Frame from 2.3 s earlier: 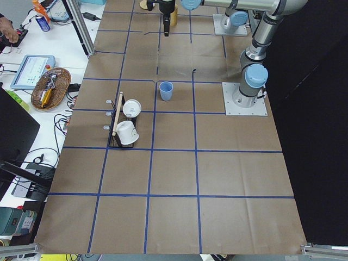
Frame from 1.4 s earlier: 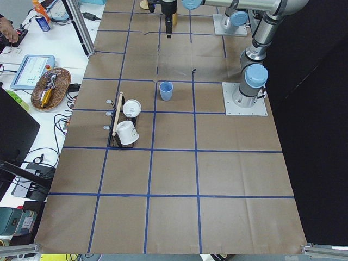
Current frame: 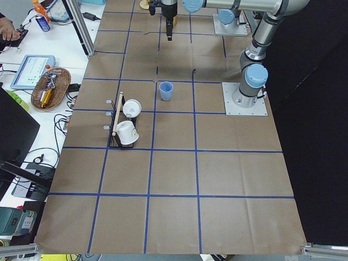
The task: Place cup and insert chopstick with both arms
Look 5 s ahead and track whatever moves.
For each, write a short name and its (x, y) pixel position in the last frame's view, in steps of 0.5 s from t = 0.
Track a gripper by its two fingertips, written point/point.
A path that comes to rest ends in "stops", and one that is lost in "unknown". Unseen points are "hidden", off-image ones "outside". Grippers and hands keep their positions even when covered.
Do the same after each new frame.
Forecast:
light blue cup: (166, 91) (166, 91) (166, 91) (166, 91) (166, 91) (166, 91) (165, 86) (162, 78) (160, 66) (157, 55) (156, 47)
robot's left gripper: (170, 40)/(171, 30) (168, 54)/(170, 43) (168, 72)/(169, 60) (168, 82)/(169, 71) (167, 87)/(167, 76) (167, 87)/(167, 80) (166, 83)/(166, 82) (163, 65)/(163, 65) (161, 48)/(161, 47) (158, 42)/(158, 42) (159, 44)/(159, 39)
robot's right gripper: outside outside outside outside outside outside/(160, 0) outside/(163, 0) outside outside outside outside

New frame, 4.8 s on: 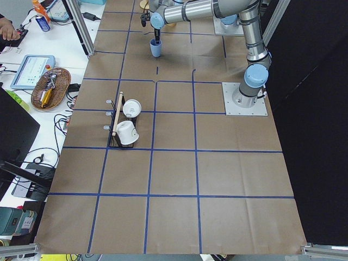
robot's left gripper: (159, 44)/(159, 41) (156, 40)/(156, 32) (157, 32)/(157, 23) (164, 40)/(164, 30) (170, 44)/(170, 34) stops
robot's right gripper: outside outside outside outside outside outside (157, 3)/(156, 3) (160, 7)/(159, 7) (161, 10)/(160, 10) (161, 12)/(159, 11) (159, 14)/(158, 14)

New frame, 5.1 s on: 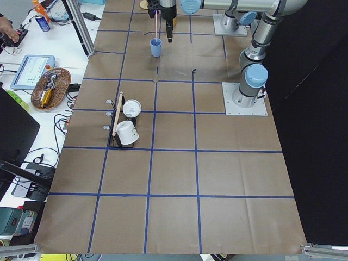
pink chopstick: (156, 28) (158, 33) (160, 38) stops
robot's right gripper: (159, 14)/(158, 14) (162, 16)/(156, 14) (165, 15)/(152, 12) (160, 4)/(147, 0) outside outside outside outside stops

